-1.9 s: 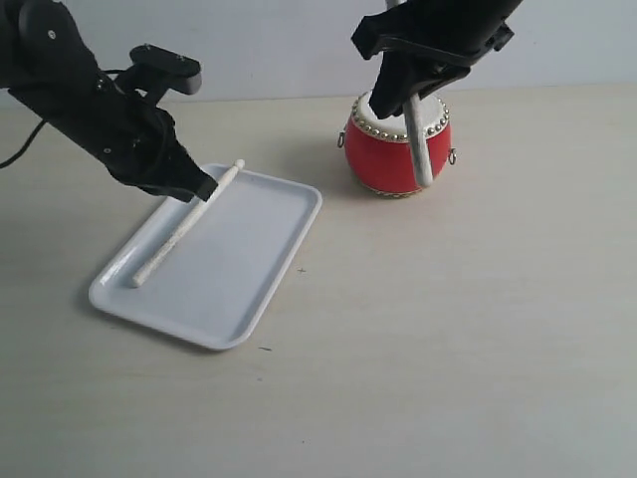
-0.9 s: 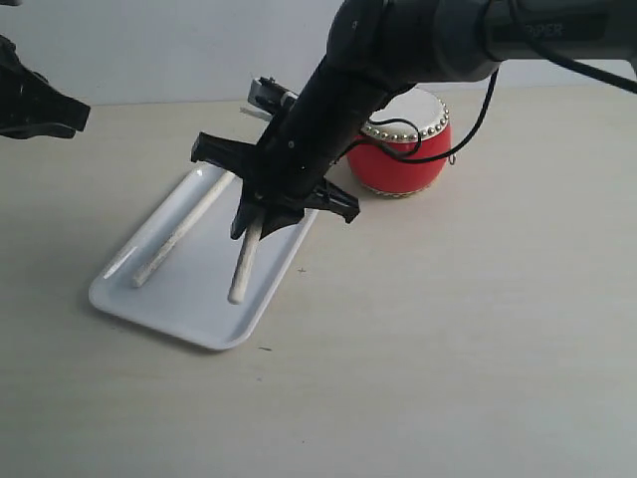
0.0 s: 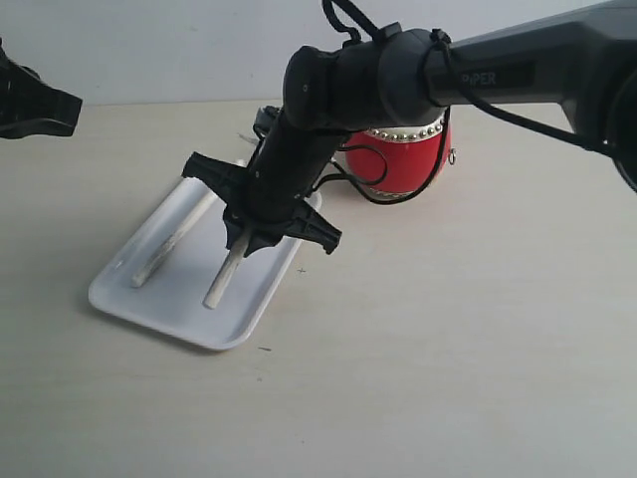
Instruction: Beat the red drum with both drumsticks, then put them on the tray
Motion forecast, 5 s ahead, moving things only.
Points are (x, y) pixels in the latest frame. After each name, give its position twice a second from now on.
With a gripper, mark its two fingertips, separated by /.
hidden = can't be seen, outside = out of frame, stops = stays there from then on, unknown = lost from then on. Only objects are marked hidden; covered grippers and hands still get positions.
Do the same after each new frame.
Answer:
white wooden drumstick: (248, 232) (254, 255) (252, 259) (257, 263) stops
robot's left gripper: (74, 126)/(74, 126) (74, 126)/(75, 126) (75, 126)/(75, 126) (75, 126)/(75, 126) (75, 134)/(75, 134) (79, 132)/(79, 132) (69, 108)/(70, 108) (72, 75)/(73, 75) (72, 74)/(73, 75) (54, 61)/(54, 61) outside
robot's right gripper: (233, 245)/(245, 252) (240, 266)/(252, 273) (241, 270)/(253, 276) (229, 263)/(264, 280) (208, 179)/(251, 192) (302, 93)/(343, 92) outside outside outside stops

